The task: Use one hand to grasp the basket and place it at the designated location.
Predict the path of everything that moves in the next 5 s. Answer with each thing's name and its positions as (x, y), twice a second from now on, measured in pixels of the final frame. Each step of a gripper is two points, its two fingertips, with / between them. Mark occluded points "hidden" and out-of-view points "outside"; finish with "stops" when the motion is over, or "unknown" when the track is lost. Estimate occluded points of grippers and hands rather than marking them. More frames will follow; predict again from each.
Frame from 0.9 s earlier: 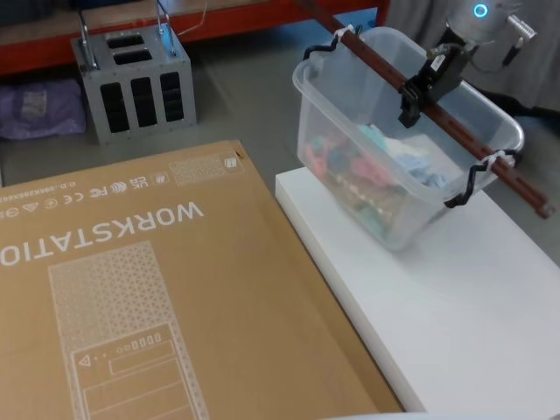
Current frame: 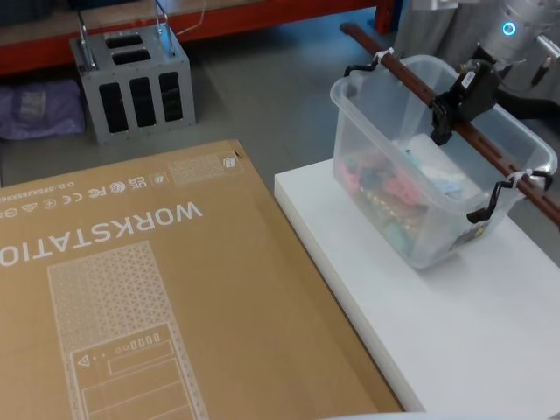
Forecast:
clear plastic basket with brown handle: (438, 158) (458, 174) (473, 192) (473, 197) (472, 196) stops
black robot gripper: (437, 140)/(444, 141) (456, 158)/(463, 160) (471, 176)/(479, 177) (472, 179)/(480, 180) (471, 179)/(479, 180) (470, 179)/(477, 180) (461, 179)/(473, 177) (449, 183)/(477, 177) (443, 181)/(482, 172) (440, 177)/(488, 164) (444, 161)/(495, 147)

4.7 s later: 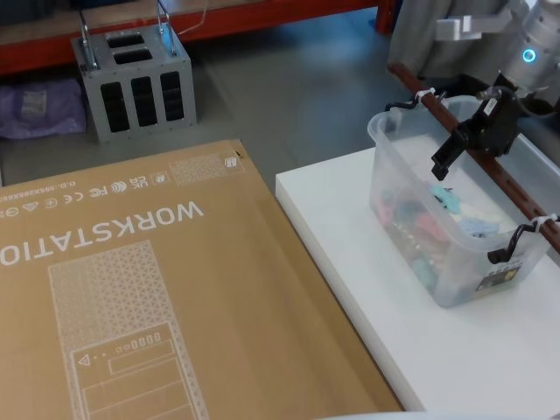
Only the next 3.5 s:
black robot gripper: (438, 176)/(490, 161) (448, 151)/(499, 138) (458, 127)/(507, 116) (461, 116)/(510, 105) (459, 111)/(508, 100) (458, 108)/(507, 97) stops

